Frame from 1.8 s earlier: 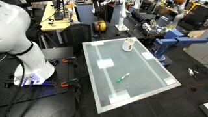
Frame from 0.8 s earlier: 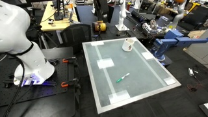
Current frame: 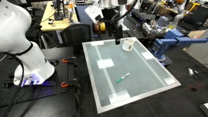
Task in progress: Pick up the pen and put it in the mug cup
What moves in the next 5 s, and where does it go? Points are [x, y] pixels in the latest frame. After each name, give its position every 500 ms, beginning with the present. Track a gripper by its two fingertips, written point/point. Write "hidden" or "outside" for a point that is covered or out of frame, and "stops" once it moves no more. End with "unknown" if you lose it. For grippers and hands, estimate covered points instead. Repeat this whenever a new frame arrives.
gripper: [118, 43]/[111, 36] [120, 54]/[113, 46] [118, 63]/[110, 54] [118, 64]/[110, 55] [120, 69]/[112, 60] [125, 74]/[115, 66] [127, 75]/[118, 67] [128, 78]/[119, 70] [127, 80]/[118, 72] [126, 81]/[120, 75] [124, 79]/[123, 78]

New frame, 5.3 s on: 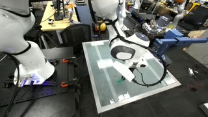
green and white pen: [124, 78] [128, 69] [133, 59] [129, 50] [130, 49] [132, 41] [130, 36] [129, 32] [127, 32] [127, 33] [129, 34]
gripper: [124, 79]/[123, 78] [131, 73]/[130, 72] [135, 61]/[134, 60] [130, 50]/[129, 49] [131, 50]/[130, 49] [133, 42]/[132, 41] [135, 35]/[134, 34] [131, 32]/[130, 31] [128, 31]/[127, 31] [128, 33]/[127, 32] [130, 34]/[129, 34]

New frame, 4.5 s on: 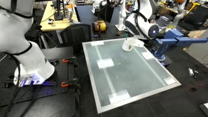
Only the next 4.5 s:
green and white pen: [127, 33] [129, 34] [131, 35] [132, 36] [130, 39] [129, 41] stops
gripper: [128, 32]/[127, 32] [130, 34]/[129, 33] [132, 35]/[131, 35] [133, 36]/[131, 36] [133, 38]/[129, 37] [136, 38]/[128, 37] [138, 33]/[129, 32] [138, 26]/[128, 27] [134, 22]/[124, 23] [132, 21]/[122, 23]

